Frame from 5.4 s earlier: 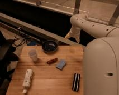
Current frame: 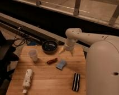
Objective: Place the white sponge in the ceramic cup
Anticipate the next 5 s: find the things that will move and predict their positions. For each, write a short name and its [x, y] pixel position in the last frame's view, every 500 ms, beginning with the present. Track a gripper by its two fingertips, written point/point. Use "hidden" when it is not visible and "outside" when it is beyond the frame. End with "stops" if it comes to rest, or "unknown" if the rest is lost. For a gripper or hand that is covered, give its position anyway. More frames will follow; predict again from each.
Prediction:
robot's right gripper: [60, 55]/[72, 56] [59, 56]/[71, 57] [58, 57]/[70, 58] [58, 57]/[69, 58] [57, 58]/[69, 59] [56, 58]/[67, 58] [57, 61]/[68, 62] [57, 63]/[68, 63] [57, 63]/[68, 64] [56, 65]/[67, 66] [59, 66]/[65, 66]

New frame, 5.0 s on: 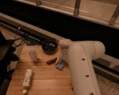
blue-grey sponge: [61, 65] [58, 63] [56, 61] [53, 59] [50, 58] [47, 56] [45, 54] [42, 52] [39, 50] [36, 49] [34, 47]
robot's right gripper: [59, 66]/[65, 66] [61, 65]/[63, 65] [61, 64]/[62, 64] [60, 63]/[61, 63] [56, 59]/[57, 59] [52, 56]/[53, 56] [48, 53]/[49, 53] [44, 52]/[45, 52] [39, 51]/[40, 51] [38, 51]/[39, 50] [34, 47]/[35, 47]

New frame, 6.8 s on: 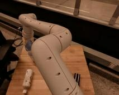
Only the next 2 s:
blue-grey sponge: [29, 45] [28, 46] [29, 48] [31, 50] [31, 51]
robot's right gripper: [29, 45]/[30, 45] [28, 45]/[29, 45] [28, 48]/[29, 47] [29, 49]/[32, 48] [28, 49]/[36, 46]

